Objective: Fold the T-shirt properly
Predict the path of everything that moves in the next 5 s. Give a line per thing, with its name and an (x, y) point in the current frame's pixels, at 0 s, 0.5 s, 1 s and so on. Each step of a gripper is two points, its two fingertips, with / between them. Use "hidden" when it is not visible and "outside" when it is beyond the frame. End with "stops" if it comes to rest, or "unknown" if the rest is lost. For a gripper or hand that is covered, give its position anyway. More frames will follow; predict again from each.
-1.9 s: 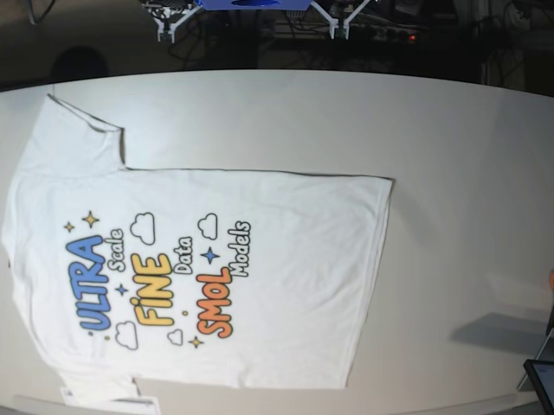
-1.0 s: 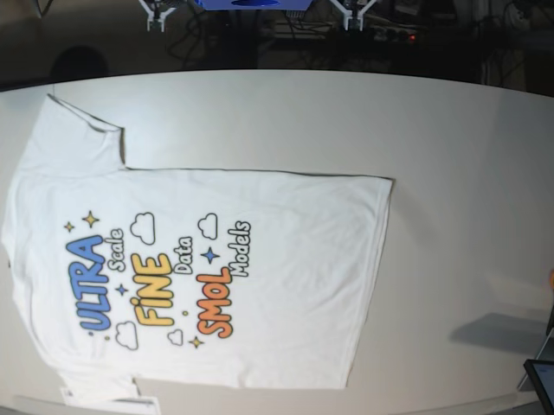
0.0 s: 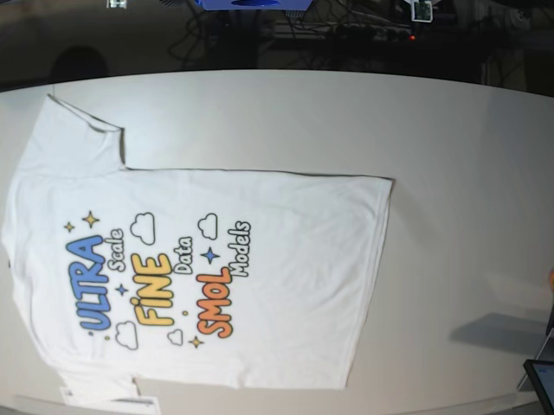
robot's left gripper: (415, 28)/(415, 28) (433, 82)/(433, 82) (443, 134)/(443, 134) (443, 137)/(443, 137) (443, 136)/(442, 136) (443, 135)/(443, 135) (443, 135)/(442, 135) (443, 135)/(442, 135) (443, 135)/(442, 135) (444, 127)/(436, 126) (452, 150)/(424, 159)
robot's right gripper: outside (56, 65)/(56, 65) (46, 106)/(45, 106) (47, 112)/(20, 105) (45, 114)/(13, 100) (62, 113)/(33, 100) (65, 114)/(35, 102) (74, 117)/(49, 109) (74, 122)/(49, 114) (62, 116)/(60, 115) (63, 115)/(61, 115)

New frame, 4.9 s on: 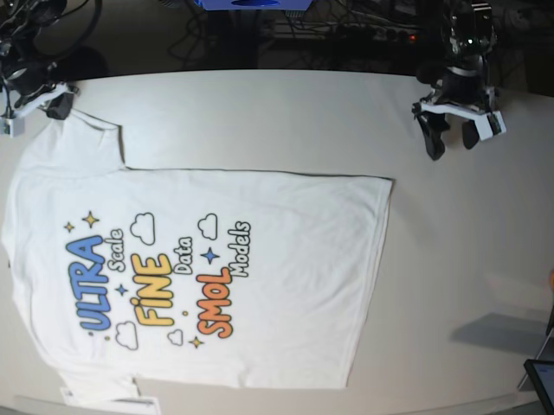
white printed T-shirt: (185, 267) (185, 267) (185, 267) (185, 267) (185, 262) (187, 251) (190, 235) (194, 223) (198, 225) (194, 241) (192, 253)
robot's left gripper: (460, 139)/(430, 148) (414, 168)/(387, 180) (405, 173)/(381, 188) (374, 186)/(355, 196) (361, 185)/(360, 185) (361, 155)/(360, 156) (361, 128)/(360, 128) (366, 118)/(365, 119) (370, 129)/(370, 130) (373, 167)/(372, 168) (379, 193)/(379, 194)
robot's right gripper: (63, 116)/(61, 115) (63, 114)/(62, 114) (63, 114)/(62, 114) (63, 114)/(62, 114) (63, 114)/(61, 113) (48, 103)/(47, 103) (52, 81)/(50, 80) (45, 82)/(43, 82) (36, 98)/(35, 98) (19, 131)/(17, 131) (6, 165)/(4, 164)

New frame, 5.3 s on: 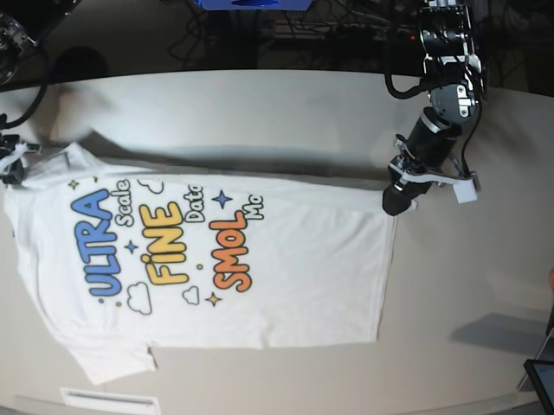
white printed T-shirt: (192, 258) (193, 259) (196, 260) (198, 261) (200, 262) (200, 262) (200, 262) (200, 262) (200, 262) (200, 260) (203, 248)
robot's left gripper: (383, 207)/(383, 208) (382, 212)/(382, 213) (383, 208)/(383, 208) (386, 223)/(386, 223) (388, 231)/(386, 234) (423, 252)/(415, 269) (418, 217)/(418, 217) (412, 230)/(412, 230) (419, 226)/(401, 228) (396, 220)/(377, 222) (399, 196)/(379, 196)
robot's right gripper: (18, 178)/(16, 178) (15, 191)/(13, 191) (44, 211)/(42, 211) (59, 222)/(57, 221) (58, 222)/(56, 222) (63, 251)/(40, 248) (59, 197)/(58, 197) (59, 195)/(59, 196) (76, 194)/(57, 198) (84, 199)/(62, 203) (86, 188)/(64, 192)

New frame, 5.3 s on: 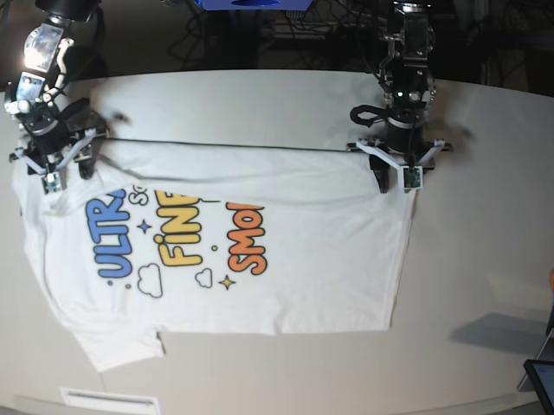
white printed T-shirt: (204, 240) (208, 220) stops
robot's left gripper: (399, 182)/(379, 182) (406, 164)/(386, 163) (413, 187)/(392, 186) (412, 180)/(391, 178) (412, 181)/(390, 179) (412, 179)/(391, 178) (412, 175)/(390, 174) stops
robot's right gripper: (85, 175)/(62, 179) (87, 153)/(63, 158) (75, 161)/(50, 168) (92, 129)/(67, 136) (100, 133)/(76, 142) (120, 137)/(96, 148) (116, 139)/(97, 147) (101, 145)/(99, 146) (96, 164)/(95, 164) (119, 178)/(117, 178) (124, 191)/(119, 195)

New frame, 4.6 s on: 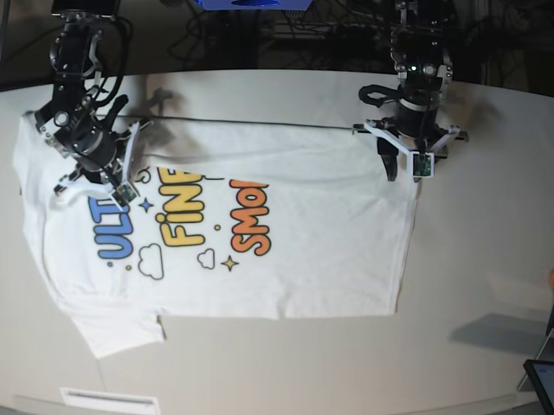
white printed T-shirt: (208, 220) (208, 220) (208, 220) (208, 220) (208, 220) (210, 218) (213, 210) (212, 201) (210, 194) (209, 191) (208, 189)
robot's left gripper: (410, 172)/(389, 171) (410, 171)/(389, 170) (411, 186)/(391, 185) (396, 177)/(395, 177) (395, 173)/(395, 173) (393, 151)/(393, 151) (391, 130)/(391, 130) (389, 115)/(389, 114) (387, 106)/(387, 106) (387, 106)/(387, 106) (391, 120)/(391, 120)
robot's right gripper: (121, 181)/(120, 182) (128, 194)/(115, 203) (58, 211)/(43, 216) (67, 180)/(66, 180) (54, 171)/(54, 171) (59, 166)/(59, 166) (60, 157)/(59, 157) (57, 145)/(57, 145) (52, 135)/(52, 135) (51, 135)/(51, 135) (43, 150)/(37, 151)

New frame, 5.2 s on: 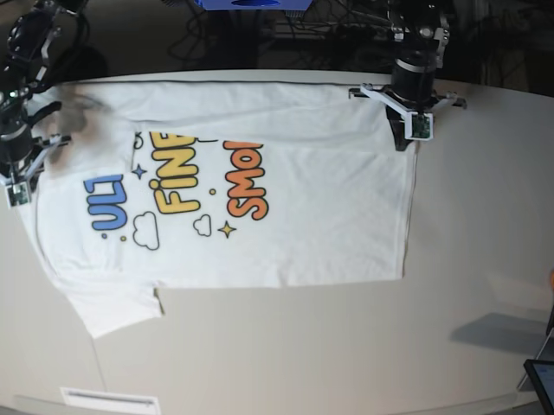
robot's left gripper: (395, 139)/(395, 139) (469, 218)/(451, 220) (471, 244)/(428, 244) (471, 242)/(428, 242) (468, 229)/(426, 227) (469, 231)/(426, 229) (481, 226)/(438, 226) (485, 224)/(442, 225) (459, 239)/(424, 250) (437, 257)/(405, 269) (422, 266)/(389, 276)
robot's right gripper: (30, 183)/(23, 184) (44, 265)/(24, 271) (64, 290)/(28, 296) (59, 295)/(29, 291) (52, 289)/(21, 279) (68, 278)/(37, 269) (80, 281)/(48, 275) (70, 280)/(64, 279) stops

